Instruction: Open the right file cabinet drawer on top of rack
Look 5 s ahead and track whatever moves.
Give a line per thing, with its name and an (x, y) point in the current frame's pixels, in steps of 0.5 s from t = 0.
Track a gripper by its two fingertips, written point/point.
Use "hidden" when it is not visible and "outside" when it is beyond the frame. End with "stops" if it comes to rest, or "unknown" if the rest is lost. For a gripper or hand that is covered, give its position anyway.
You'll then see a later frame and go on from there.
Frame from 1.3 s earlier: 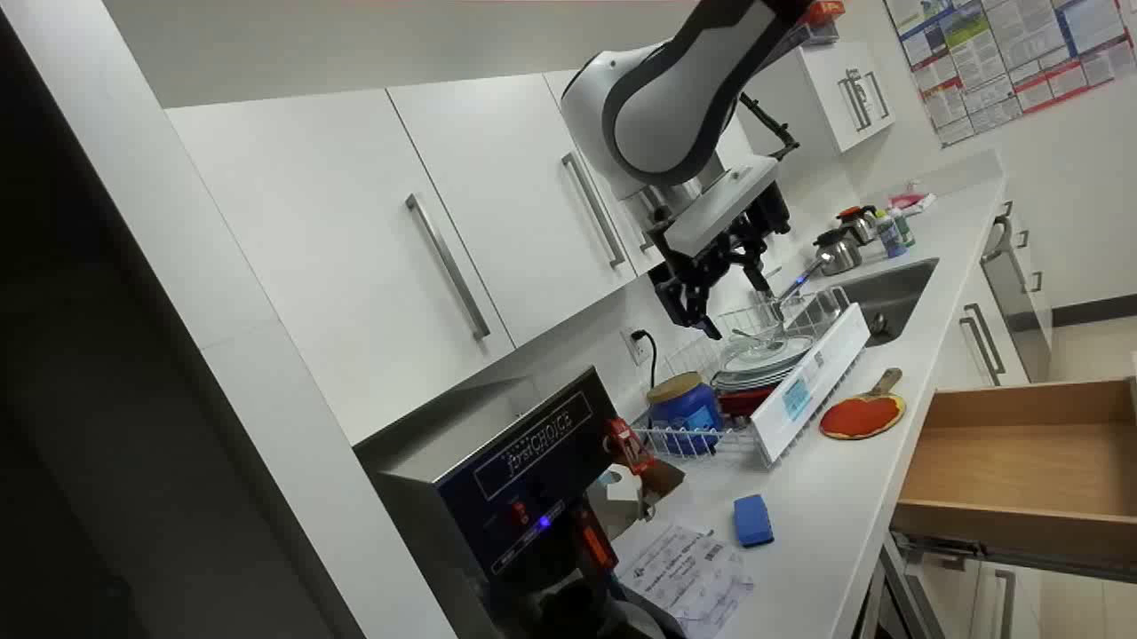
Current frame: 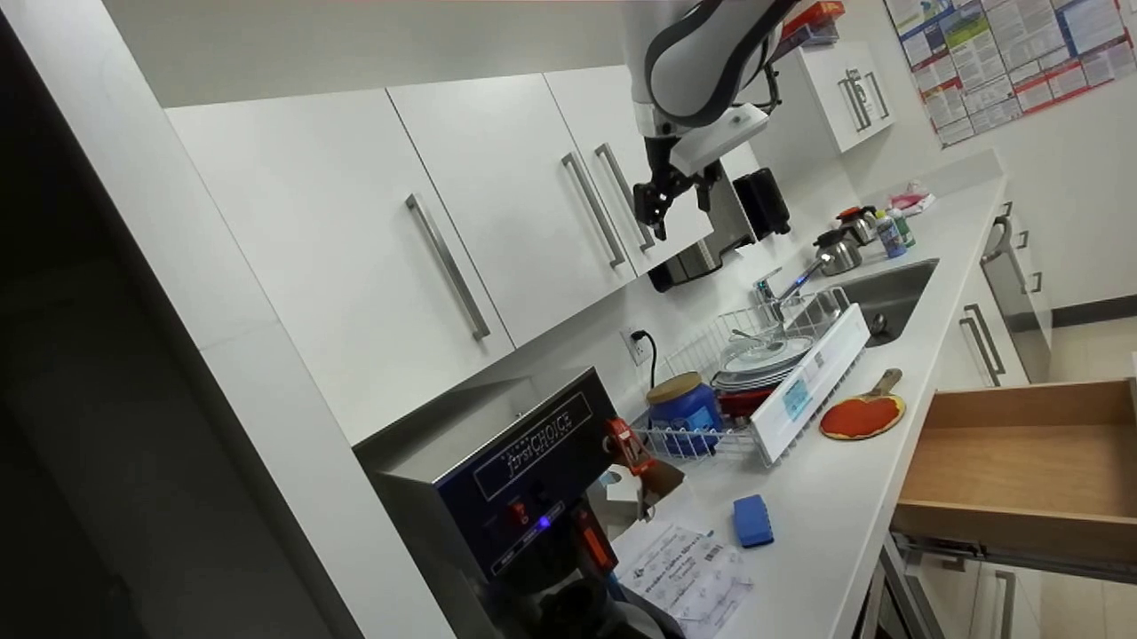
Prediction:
gripper: (700, 209)/(661, 235) (693, 195)/(656, 219) (692, 190)/(656, 211) (679, 197)/(647, 215) (670, 201)/(639, 217) (667, 208)/(635, 220) (660, 207)/(630, 217) (655, 210)/(625, 219) (640, 219)/(623, 224) (637, 220)/(630, 222) (639, 219)/(634, 220)

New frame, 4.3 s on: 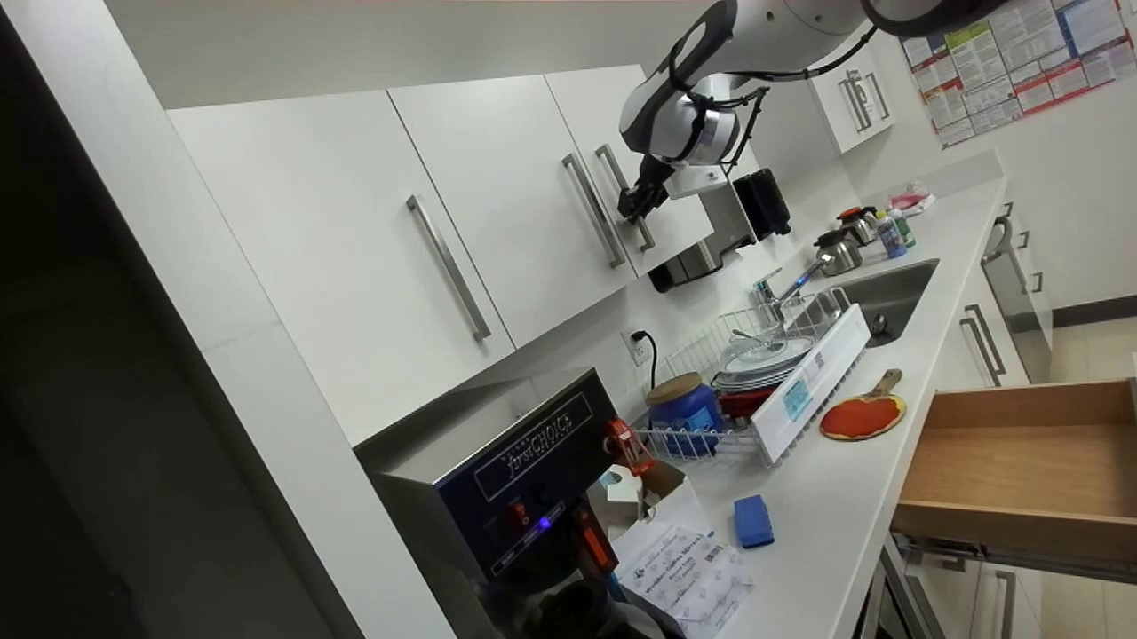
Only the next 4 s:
white cabinet door with metal handle: (633, 162) (638, 158) (643, 154) (651, 148) (673, 135) (695, 122) (705, 117) (721, 112) (737, 112)
gripper: (637, 220)/(630, 222) (636, 220)/(631, 221) (647, 215)/(643, 216) (671, 204)/(667, 204) (730, 175)/(727, 174) (749, 164)/(742, 161) (778, 121)/(757, 107) (789, 92)/(751, 94) (782, 136)/(738, 150)

